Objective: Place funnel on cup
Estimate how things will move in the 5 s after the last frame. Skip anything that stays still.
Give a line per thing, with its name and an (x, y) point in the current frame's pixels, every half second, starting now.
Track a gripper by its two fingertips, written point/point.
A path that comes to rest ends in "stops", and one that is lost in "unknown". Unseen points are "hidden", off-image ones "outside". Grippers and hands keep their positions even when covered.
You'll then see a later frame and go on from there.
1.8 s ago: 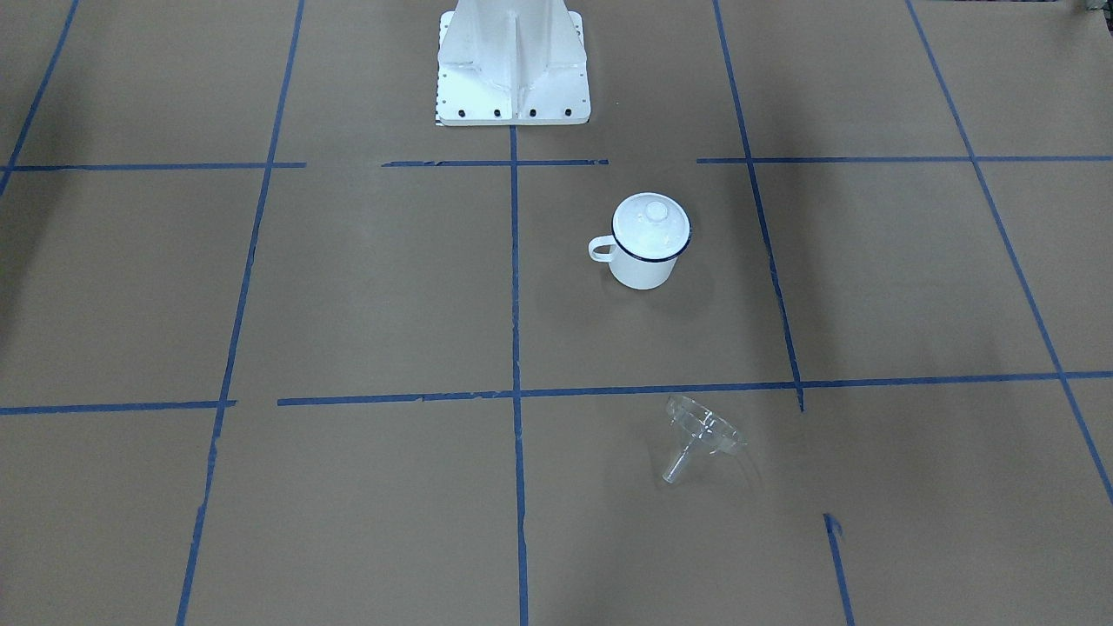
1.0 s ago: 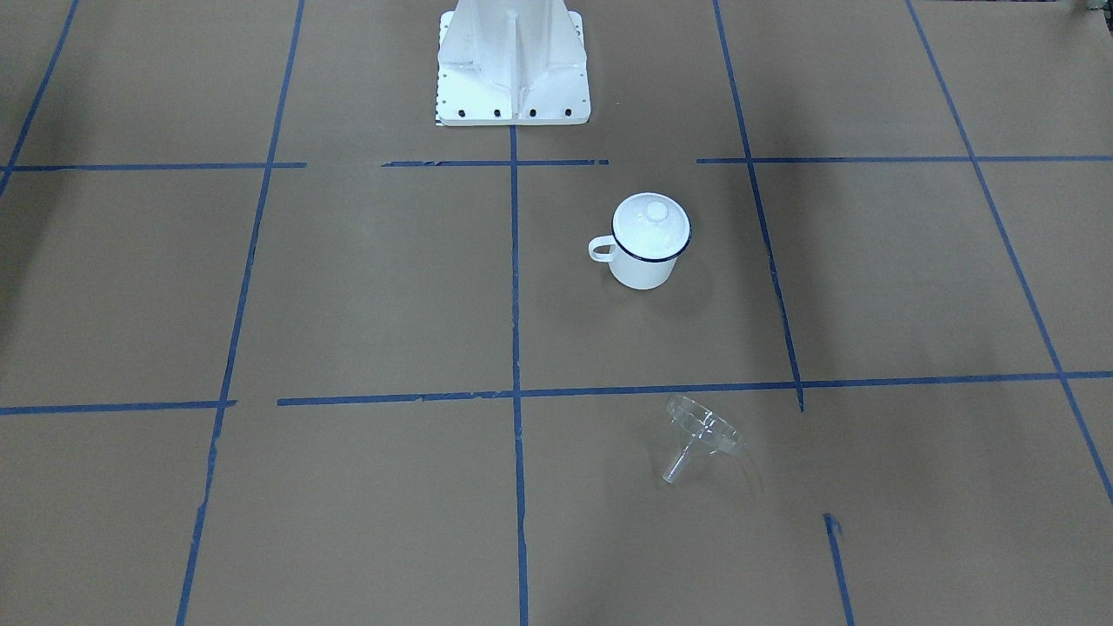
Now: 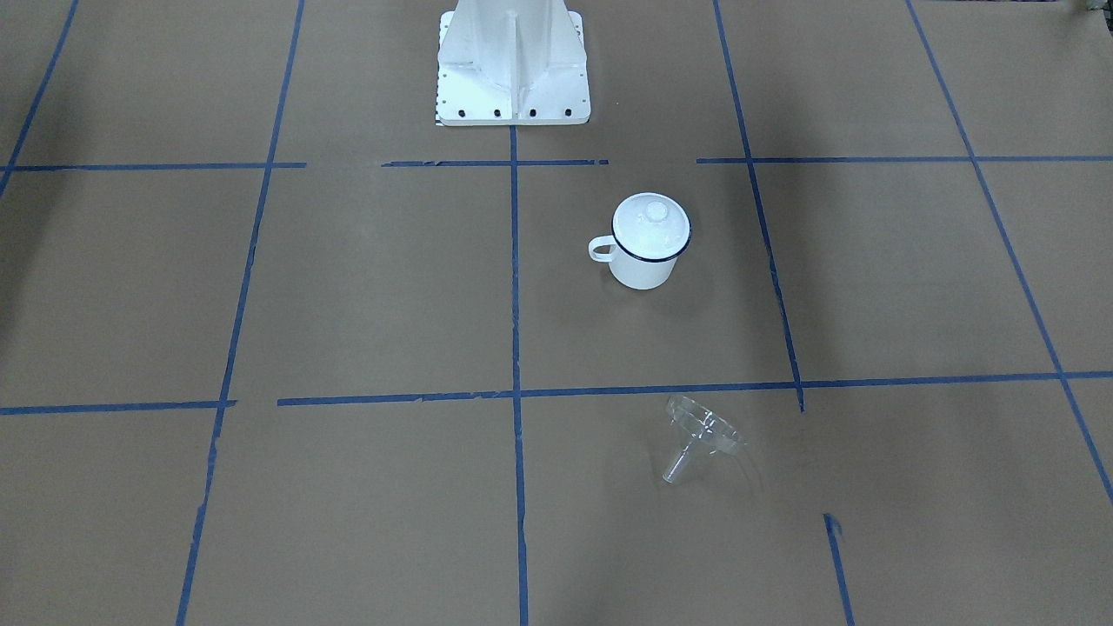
robot's left gripper: outside outside outside (977, 180)/(925, 188) (791, 175)/(741, 198) (698, 194)/(648, 224) (672, 199)/(626, 231) (685, 191)/(644, 219) (682, 202)/(643, 228) (670, 210)/(647, 226) (667, 205)/(650, 216)

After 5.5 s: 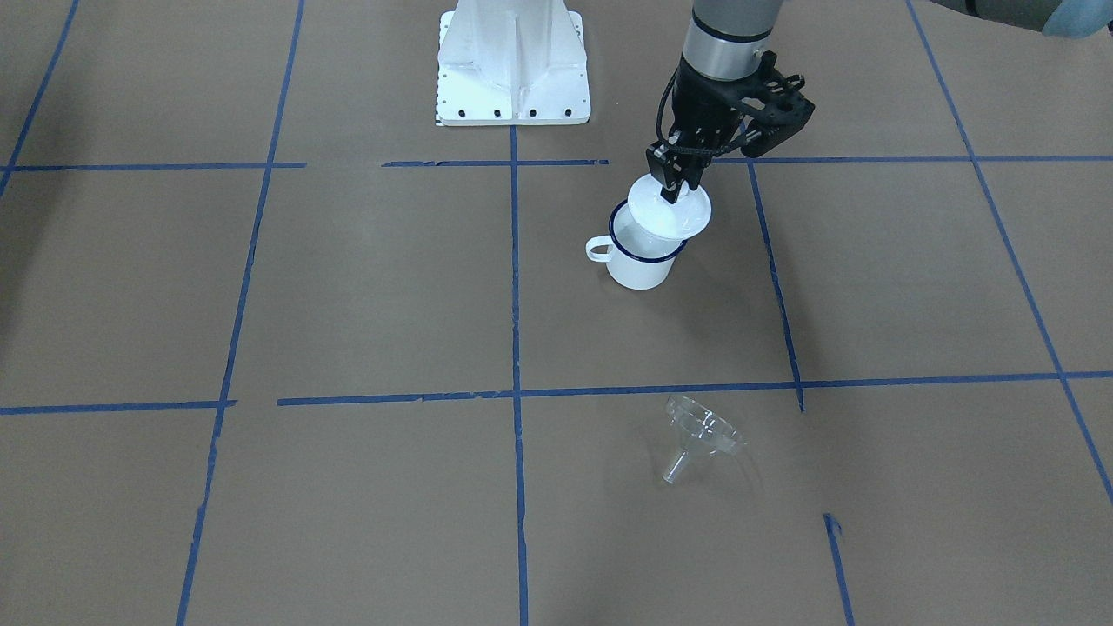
white round lid: (668, 207) (691, 204) (714, 201) (719, 206) (721, 214) stops
robot's left gripper: (703, 176)/(685, 187) (743, 154)/(726, 164) (734, 186)/(717, 195) (736, 203)/(720, 213) (742, 201)/(716, 216) (762, 185)/(721, 209) (711, 268)/(680, 296) (718, 363)/(703, 385) (729, 389)/(724, 409) (718, 417)/(713, 436) (713, 435)/(710, 449)

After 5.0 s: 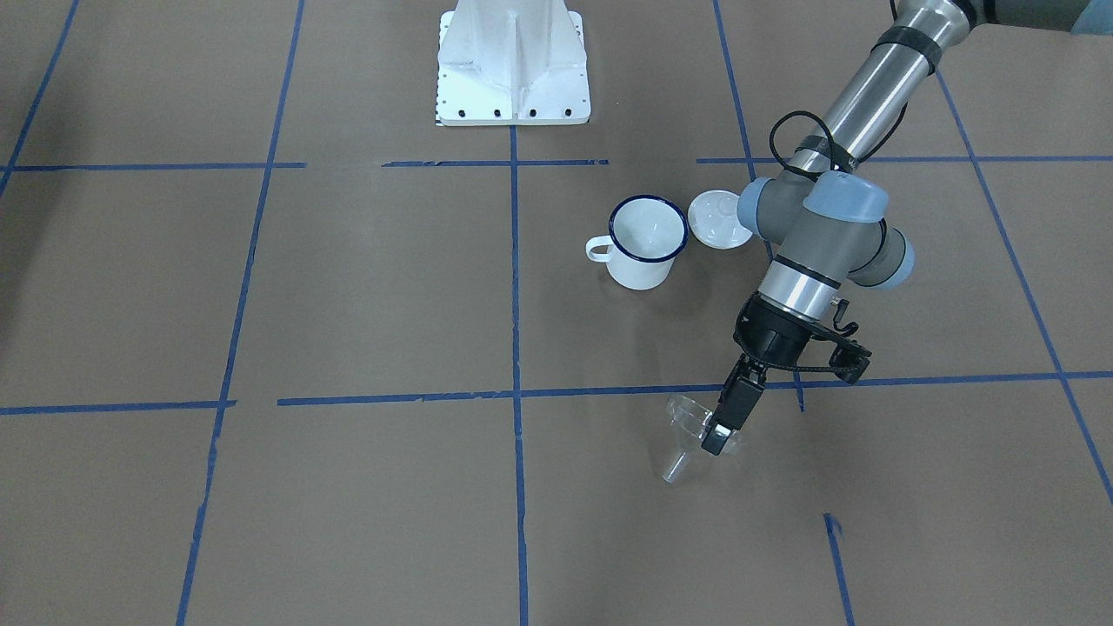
clear funnel: (701, 435) (682, 392) (663, 349) (653, 306) (651, 262) (649, 219) (649, 212) (649, 216) stops
robot's left gripper: (714, 434)/(710, 449) (702, 442)/(702, 444) (663, 392)/(662, 393) (635, 271)/(634, 273) (623, 212)/(622, 214) (632, 212)/(630, 214) (629, 218)/(628, 220) (630, 222)/(628, 224) (627, 231)/(624, 232) stops

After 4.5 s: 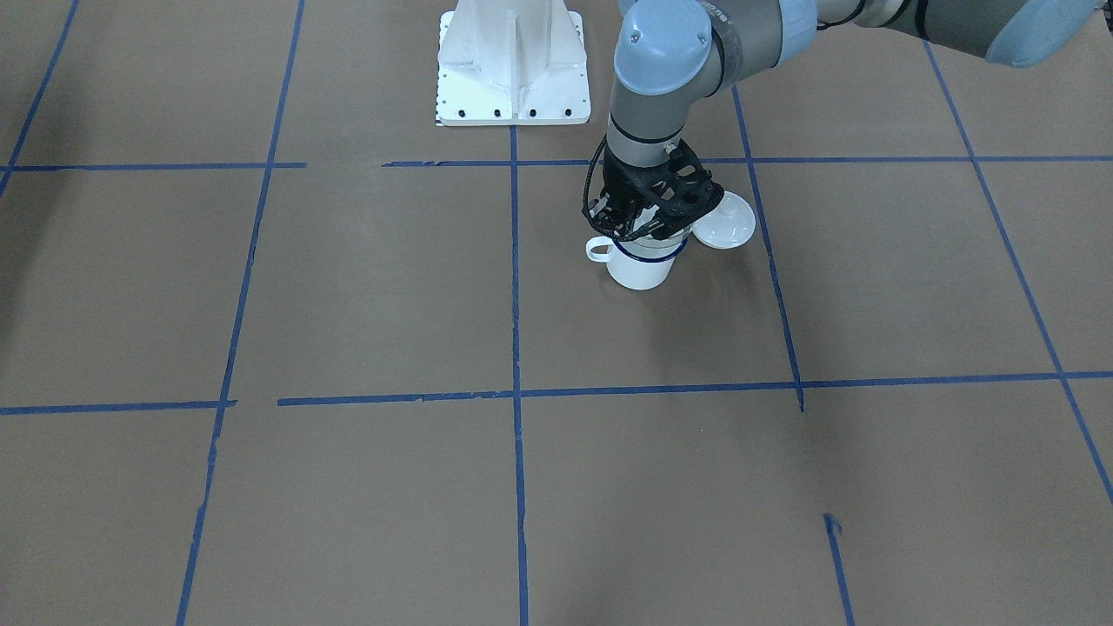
robot's left gripper: (624, 233)/(622, 234) (623, 236)/(621, 238) (623, 239)/(621, 240) (631, 235)/(614, 245) (660, 226)/(606, 252) (801, 256)/(735, 269) (1078, 266)/(1007, 269) outside outside outside outside

